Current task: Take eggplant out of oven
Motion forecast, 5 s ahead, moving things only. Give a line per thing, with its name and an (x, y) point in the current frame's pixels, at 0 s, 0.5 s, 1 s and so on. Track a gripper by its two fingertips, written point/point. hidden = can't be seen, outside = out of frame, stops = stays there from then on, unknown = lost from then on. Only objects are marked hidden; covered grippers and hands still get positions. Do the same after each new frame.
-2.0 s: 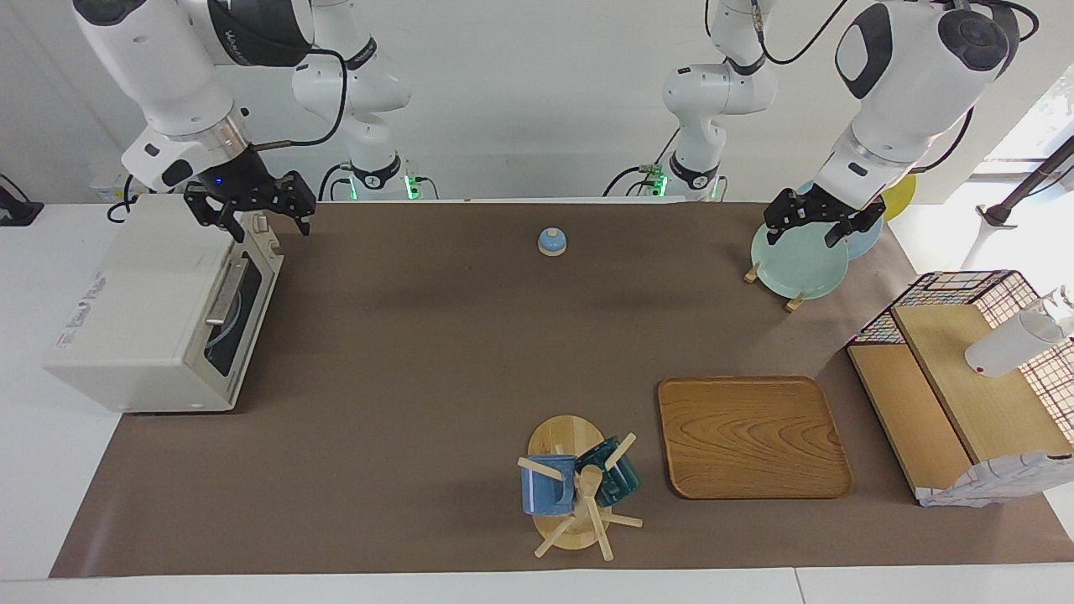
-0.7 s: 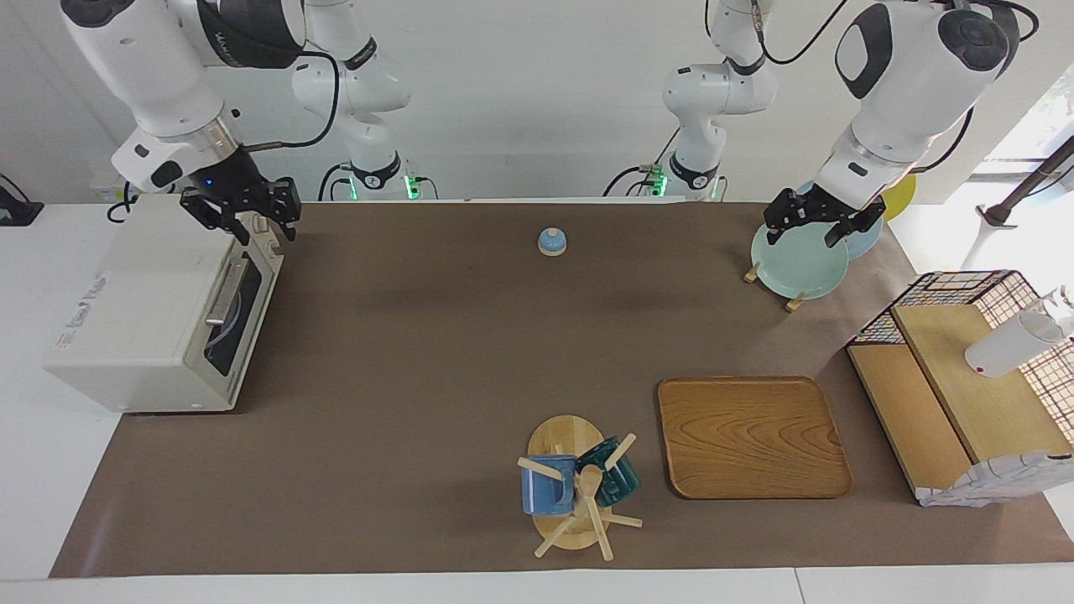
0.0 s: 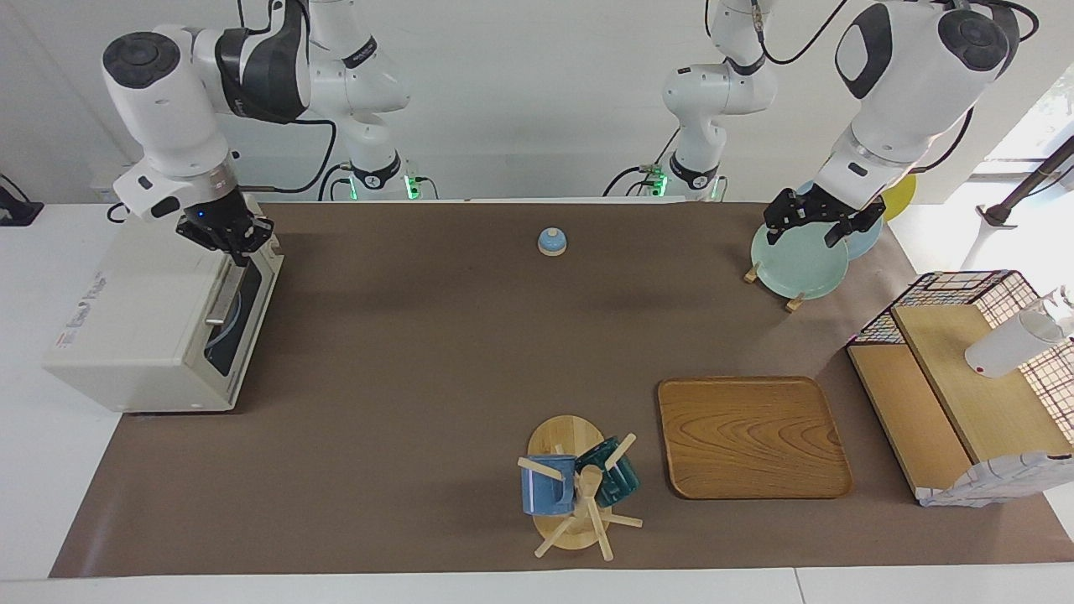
oven door: (240, 310) (240, 310) (240, 310) (242, 309) (256, 307) (285, 324) (289, 330) (291, 337) stops
light blue plate: (208, 312) (208, 312) (208, 312) (208, 312) (208, 312) (230, 314) (232, 314) stops
dark purple eggplant: hidden hidden hidden hidden (208, 307) (235, 307) (238, 307) stops
robot's left gripper: (771, 241)/(825, 243) (771, 241)/(825, 243) (772, 243)/(826, 245) (789, 247)/(843, 246) (788, 247)/(841, 247) (785, 246)/(838, 246) (785, 247)/(838, 246) (784, 249)/(838, 249) (770, 260)/(823, 261) (762, 269)/(813, 270) (757, 273)/(807, 274)
robot's right gripper: (241, 264)/(242, 264) (226, 285)/(227, 286) (220, 289)/(221, 289) (233, 293)/(234, 293) (297, 312)/(298, 312) (336, 339)/(336, 339) (337, 340)/(337, 340) (339, 342)/(340, 342) (354, 337)/(355, 337) (310, 305)/(347, 307) (285, 311)/(318, 310)

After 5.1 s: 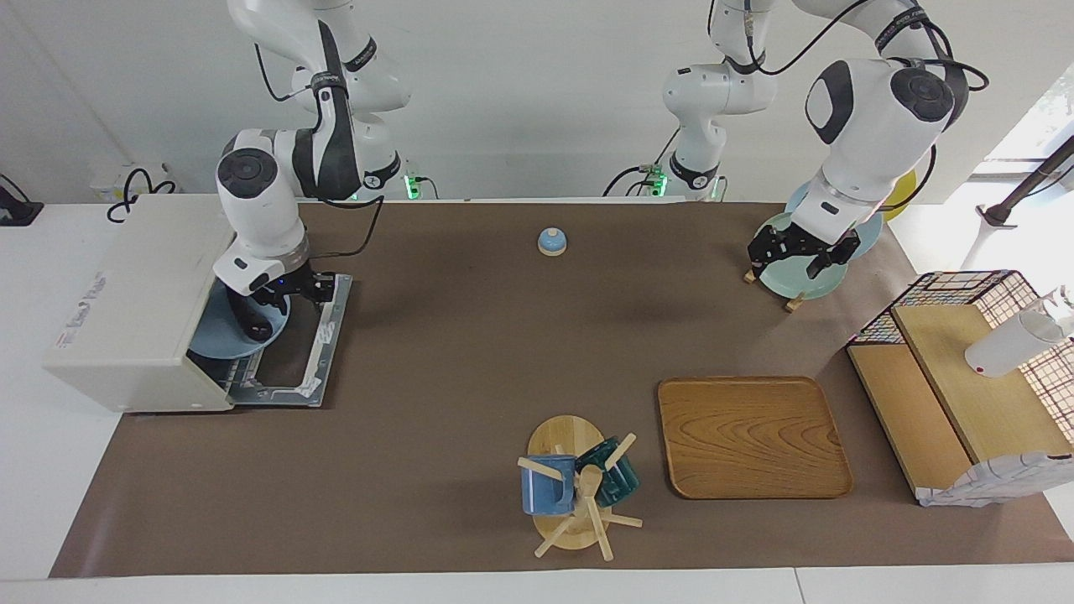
light blue plate: (240, 315) (240, 315) (240, 315) (242, 317) (248, 323) (379, 297) (499, 295) (544, 321) (554, 327) stops
dark purple eggplant: (245, 309) (245, 309) (245, 309) (250, 310) (256, 312) (379, 295) (488, 297) (526, 325) (552, 327) stops
robot's left gripper: (756, 274)/(807, 275) (757, 280)/(798, 280) (775, 283)/(776, 283) (766, 282)/(784, 283) (752, 278)/(803, 279) (761, 282)/(789, 282) (753, 278)/(803, 279) (754, 280)/(805, 281) (756, 281)/(807, 283) (729, 279)/(779, 284) (627, 286)/(674, 290)
robot's right gripper: (286, 311)/(318, 310) (286, 315)/(317, 312) (281, 313)/(313, 309) (279, 311)/(309, 308) (298, 308)/(299, 308) (429, 284)/(431, 284) (544, 284)/(545, 284) (585, 310)/(586, 310) (587, 319)/(605, 317) (532, 311)/(533, 311) (403, 334)/(404, 334)

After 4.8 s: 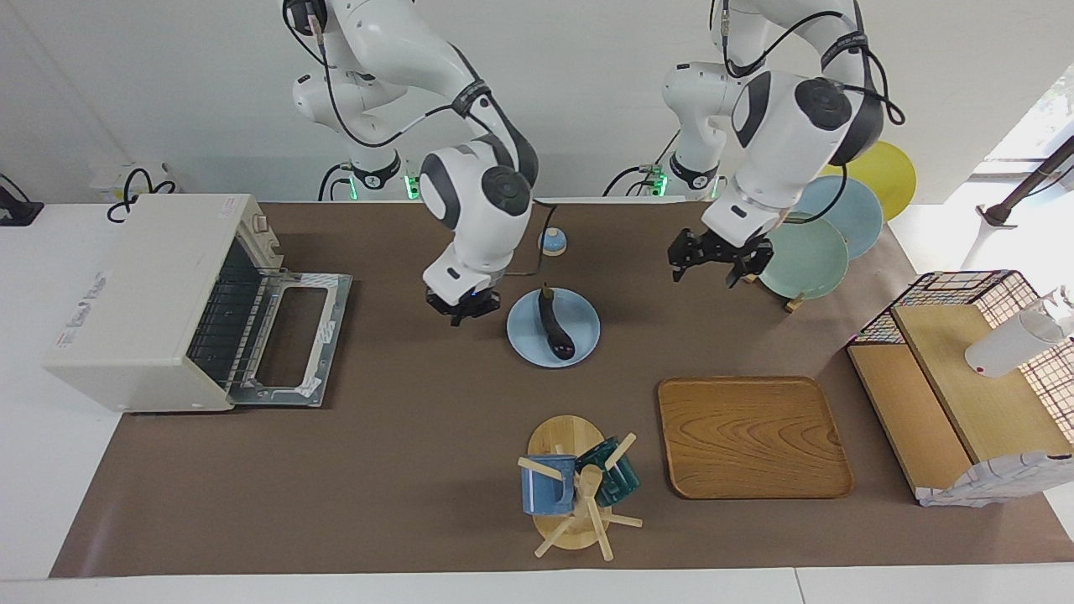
oven door: (292, 339) (292, 339) (291, 338) (287, 334) (274, 323) (255, 316) (240, 310) stops
dark purple eggplant: (552, 327) (552, 327) (552, 327) (552, 327) (555, 329) (563, 333) (601, 349) (700, 389) (757, 426) (764, 448) (757, 448)
robot's left gripper: (678, 280)/(727, 285) (564, 296)/(609, 297) (537, 314)/(579, 312) (528, 318)/(569, 316) (535, 322)/(561, 320) (542, 323)/(554, 322) (589, 339)/(602, 338) (701, 373)/(715, 372) (738, 419)/(751, 418) (739, 427)/(753, 426) (729, 426)/(766, 423)
robot's right gripper: (452, 324)/(452, 324) (361, 343)/(362, 343) (344, 346)/(344, 346) (336, 340)/(337, 340) (293, 309)/(293, 309) (245, 295)/(246, 295) (241, 274)/(242, 274) (259, 256)/(279, 254) (236, 251)/(296, 243) stops

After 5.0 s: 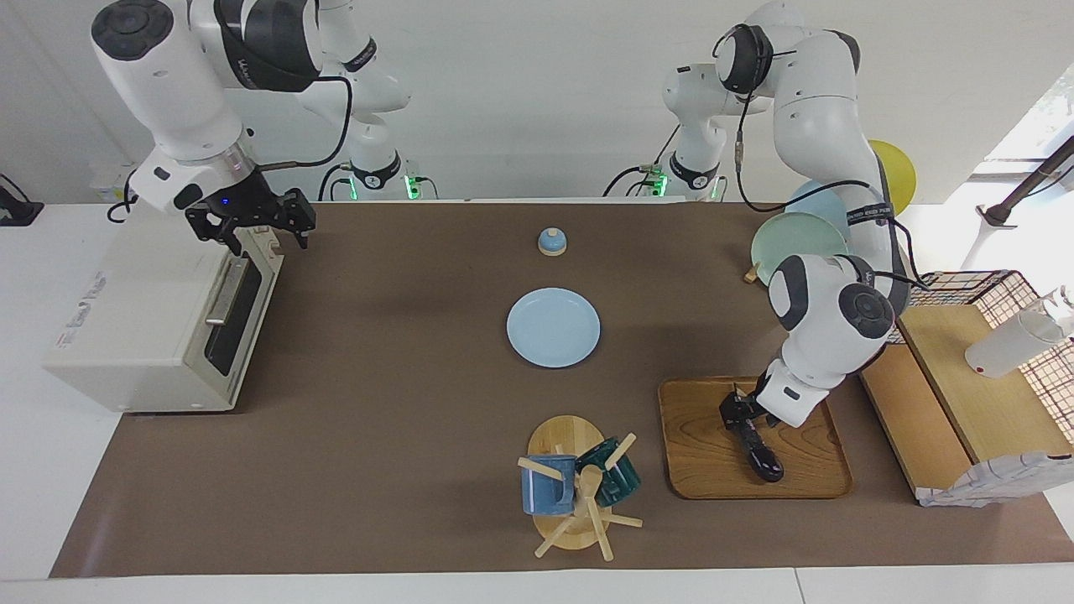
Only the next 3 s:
robot's left gripper: (729, 425)/(766, 423) (749, 395)/(797, 392) (788, 308)/(842, 305) (783, 238)/(836, 235) stops
robot's right gripper: (241, 251)/(302, 245) (234, 249)/(296, 243) (224, 246)/(286, 242) stops

